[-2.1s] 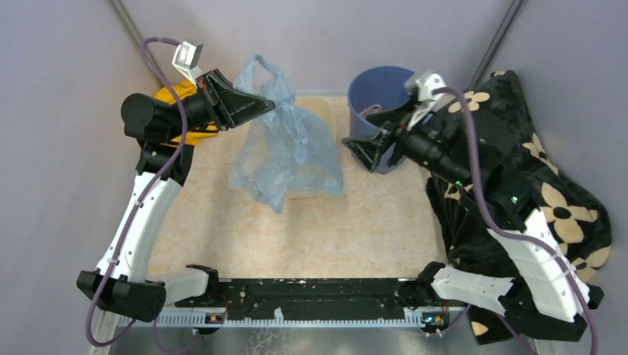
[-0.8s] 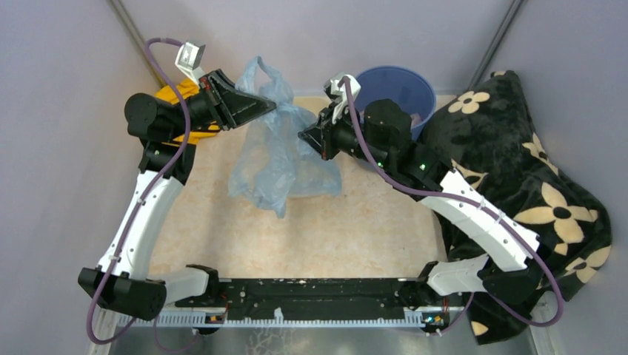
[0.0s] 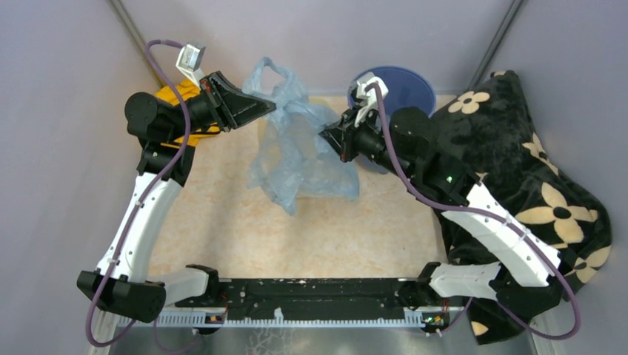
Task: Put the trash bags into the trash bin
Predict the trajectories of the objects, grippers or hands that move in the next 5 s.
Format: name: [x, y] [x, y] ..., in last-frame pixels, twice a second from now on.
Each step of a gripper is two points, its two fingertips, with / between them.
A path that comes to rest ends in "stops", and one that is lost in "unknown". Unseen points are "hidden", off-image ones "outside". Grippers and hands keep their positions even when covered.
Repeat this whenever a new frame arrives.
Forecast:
light blue plastic trash bag: [299, 147] [330, 130] [339, 131] [333, 135] [299, 142] [283, 144] [284, 145] [287, 143] [293, 139] [298, 133] [298, 137]
robot's left gripper: [274, 103]/[274, 103] [274, 103]/[274, 103] [270, 102]/[270, 102] [264, 99]/[264, 99] [263, 81]/[263, 81] [263, 72]/[263, 72] [264, 75]/[264, 75] [265, 78]/[265, 78] [267, 82]/[267, 82] [260, 82]/[265, 87] [254, 98]/[264, 104]
robot's right gripper: [320, 129]/[320, 129] [386, 122]/[387, 122] [421, 132]/[421, 132] [433, 129]/[454, 120] [363, 160]/[383, 142] [327, 190]/[348, 177] [321, 176]/[342, 174] [311, 176]/[328, 173] [311, 176]/[312, 176] [320, 158]/[321, 158] [321, 165]/[321, 165]

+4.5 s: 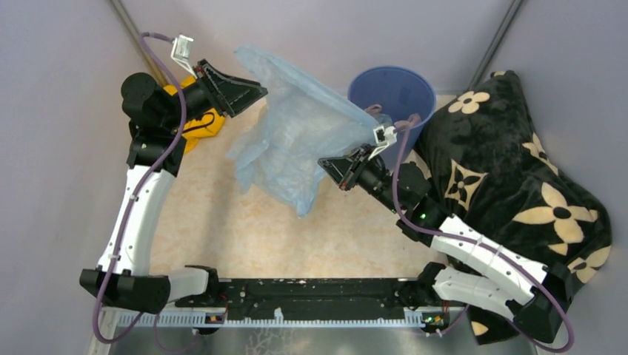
light blue plastic trash bag: [298, 132] [298, 137] [297, 142] [293, 142] [297, 139] [313, 132] [316, 131] [313, 134] [311, 136] stops
robot's left gripper: [258, 83]/[265, 88] [255, 101]/[265, 107] [260, 123]/[268, 130] [263, 126]/[276, 132] [266, 128]/[267, 128] [260, 111]/[261, 111] [247, 101]/[249, 102] [260, 100]/[261, 101] [235, 104]/[251, 106] [241, 106]/[257, 110] [253, 112]/[266, 115]
robot's right gripper: [321, 158]/[321, 158] [321, 165]/[322, 165] [319, 167]/[319, 167] [313, 158]/[313, 158] [315, 161]/[315, 161] [357, 150]/[357, 150] [365, 154]/[365, 154] [356, 154]/[356, 154] [354, 156]/[354, 156] stops

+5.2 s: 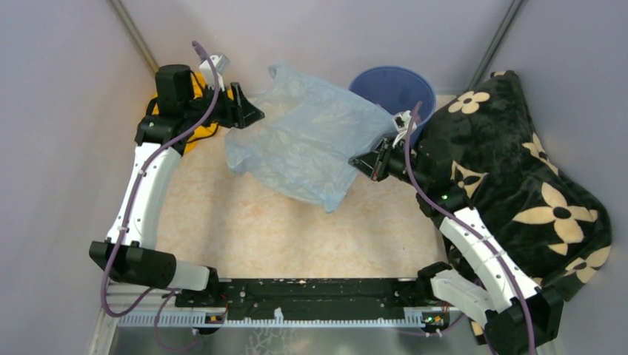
light blue plastic trash bag: [309, 137] [309, 137] [309, 137] [308, 138] [306, 137] [294, 131] [281, 121] [279, 119] [279, 128] [277, 151] [274, 173]
blue bin: [391, 116] [391, 116] [391, 116] [391, 116] [391, 116] [391, 116] [391, 116] [391, 104] [390, 90] [390, 83] [389, 75]
robot's left gripper: [249, 111]/[263, 114] [263, 111]/[269, 114] [271, 118]/[273, 119] [272, 119]/[272, 119] [275, 109]/[275, 109] [260, 73]/[260, 73] [252, 56]/[252, 56] [249, 55]/[249, 55] [247, 60]/[247, 60] [249, 71]/[249, 71] [243, 123]/[243, 123]
robot's right gripper: [351, 159]/[351, 159] [350, 160]/[350, 160] [349, 159]/[349, 159] [348, 159]/[348, 159] [346, 161]/[349, 159] [360, 160]/[375, 156] [378, 178]/[378, 178] [380, 163]/[380, 163] [380, 132]/[380, 132] [370, 116]/[370, 116] [399, 104]/[406, 108]

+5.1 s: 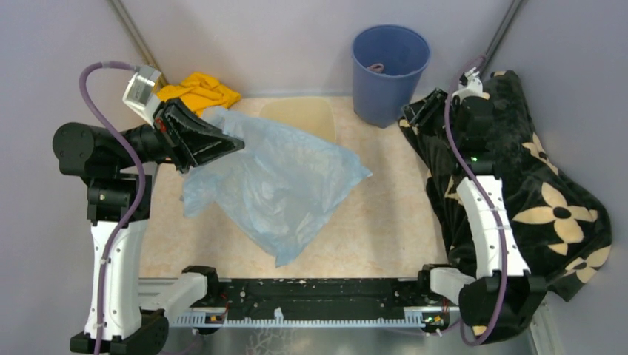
light blue plastic trash bag: [274, 179] [296, 190] [319, 200] [342, 210] [351, 208] [361, 204] [371, 199] [370, 200] [370, 191] [369, 183] [373, 182]
robot's left gripper: [243, 139]/[243, 139] [253, 140]/[253, 140] [318, 141]/[318, 141] [346, 157]/[346, 157] [354, 159]/[354, 159] [377, 146]/[377, 146] [380, 144]/[380, 144] [381, 146]/[381, 146] [380, 142]/[380, 142] [369, 130]/[389, 134] [337, 115]/[361, 125]
robot's right gripper: [404, 107]/[413, 111] [382, 127]/[393, 128] [356, 134]/[366, 129] [359, 147]/[373, 144] [373, 171]/[391, 169] [356, 187]/[377, 181] [354, 179]/[376, 177] [346, 170]/[370, 168] [363, 178]/[373, 178] [370, 170]/[371, 170] [378, 158]/[378, 158]

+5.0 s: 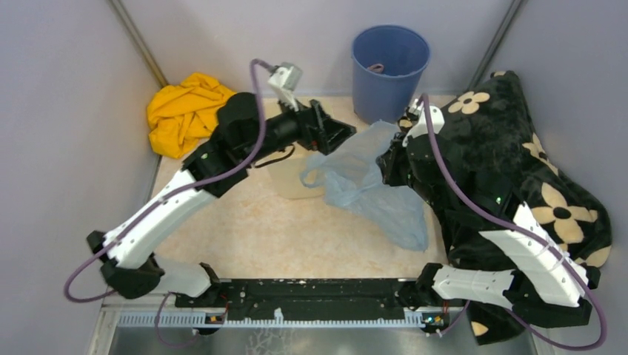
light blue plastic trash bag: [374, 182] [385, 175] [388, 174] [397, 196] [399, 200] [399, 200] [403, 206] [394, 203] [388, 202] [390, 206] [383, 205]
robot's left gripper: [331, 116]/[354, 126] [318, 163]/[336, 172] [306, 161]/[325, 168] [323, 167]/[343, 172] [330, 169]/[349, 174] [332, 178]/[349, 184] [338, 186]/[354, 193] [331, 193]/[347, 199] [331, 197]/[346, 196] [339, 198]/[353, 193] [345, 194]/[348, 193]
robot's right gripper: [379, 158]/[380, 158] [383, 139]/[383, 139] [391, 147]/[391, 147] [386, 155]/[386, 155] [386, 157]/[386, 157] [387, 157]/[387, 157] [381, 156]/[381, 156] [377, 157]/[377, 157] [377, 159]/[377, 158] [369, 164]/[369, 164] [367, 166]/[367, 166]

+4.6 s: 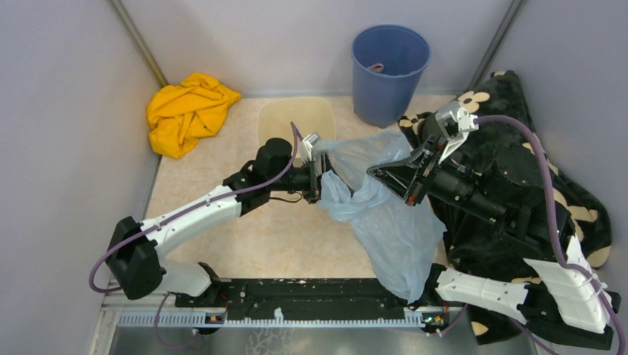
light blue plastic trash bag: [387, 208] [382, 205] [372, 197] [357, 183] [347, 187] [348, 200] [339, 205] [344, 191] [332, 140] [319, 76] [294, 53]
robot's left gripper: [341, 199]/[354, 193] [345, 191]/[346, 191] [343, 183]/[343, 183] [329, 166]/[329, 166] [333, 158]/[333, 158] [319, 167]/[319, 167] [312, 164]/[312, 164] [311, 160]/[311, 160] [305, 106]/[305, 106] [280, 53]/[280, 53] [258, 33]/[258, 33]
robot's right gripper: [367, 166]/[367, 166] [367, 166]/[367, 166] [371, 165]/[371, 165] [370, 171]/[370, 171] [361, 181]/[361, 181] [376, 184]/[376, 184] [363, 189]/[363, 188] [362, 178]/[362, 178] [346, 128]/[346, 128] [334, 46]/[334, 46] [307, 38]/[307, 38]

